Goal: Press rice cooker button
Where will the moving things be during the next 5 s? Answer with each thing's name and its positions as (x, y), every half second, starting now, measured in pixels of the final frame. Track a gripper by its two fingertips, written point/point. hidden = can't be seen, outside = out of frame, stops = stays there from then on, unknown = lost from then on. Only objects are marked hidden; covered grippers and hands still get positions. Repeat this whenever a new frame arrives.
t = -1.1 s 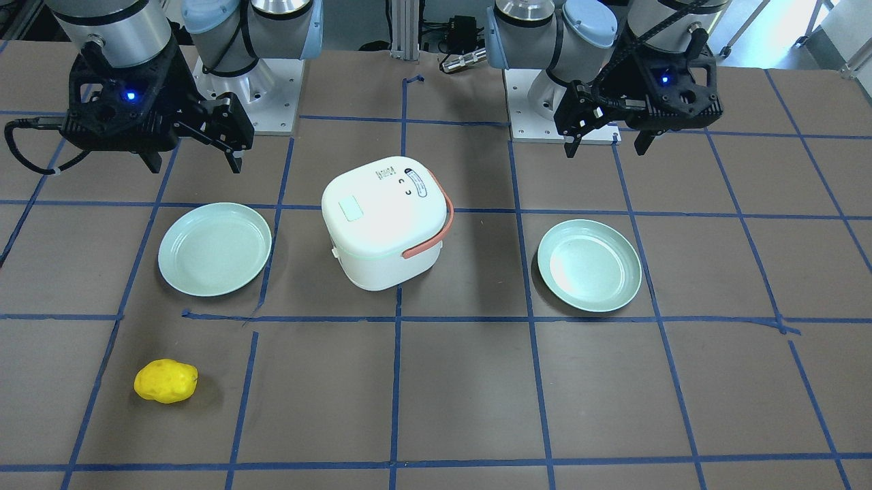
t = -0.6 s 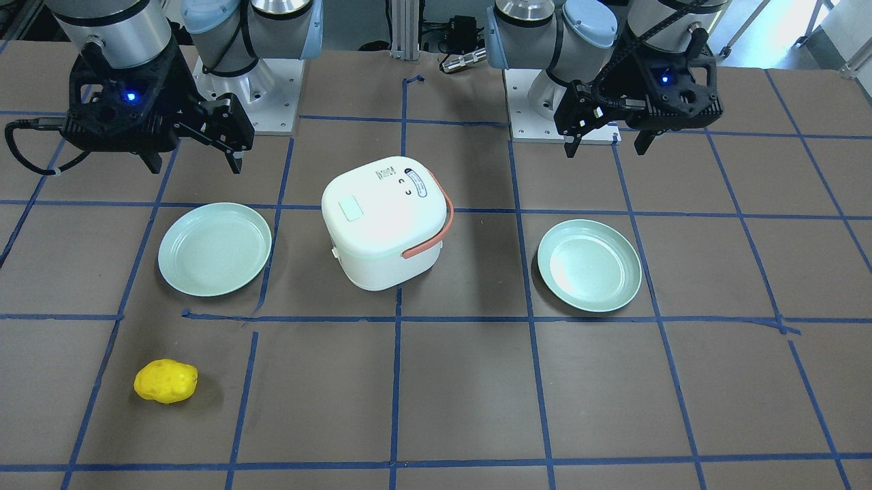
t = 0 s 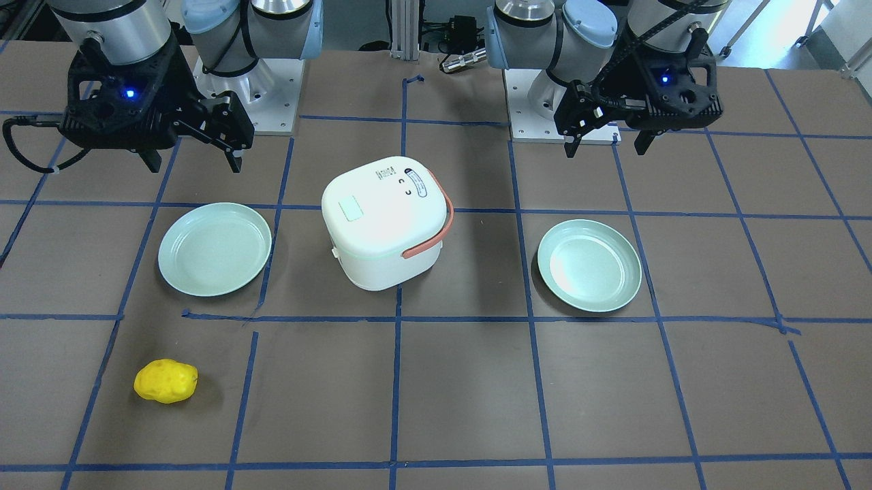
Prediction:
robot's right gripper: (234, 168)/(160, 167) (233, 169)/(159, 167) (236, 170)/(163, 167) (245, 176)/(179, 174) (241, 181)/(226, 182) (270, 187)/(265, 187) (299, 189)/(299, 189) (319, 196)/(319, 196) (332, 206)/(331, 206) (339, 209)/(339, 209) (342, 208)/(342, 208)

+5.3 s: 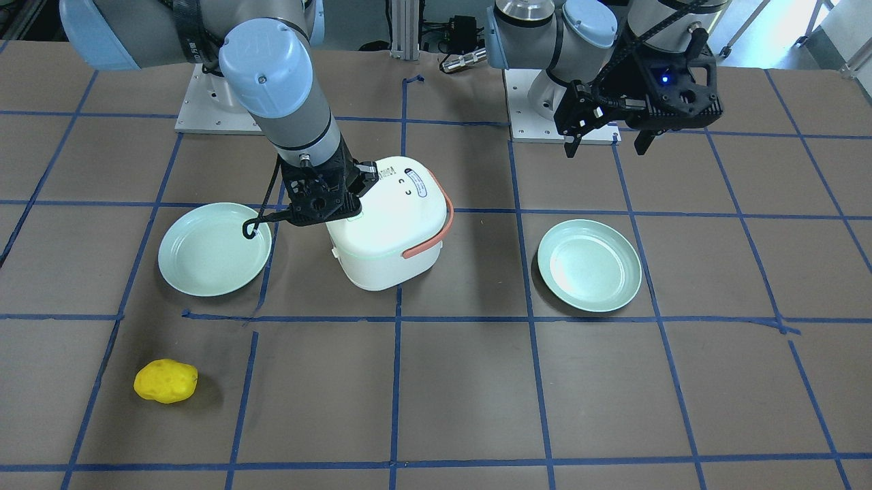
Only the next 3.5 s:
white rice cooker with orange handle: (387, 222) (387, 221) (387, 221) (389, 216) (392, 209) stops
robot's right gripper: (346, 207)/(346, 207) (347, 205)/(346, 205) (347, 206)/(347, 206) (359, 199)/(339, 200) (362, 178)/(301, 174) (313, 190)/(244, 184) (264, 201)/(193, 195) (252, 187)/(181, 181)

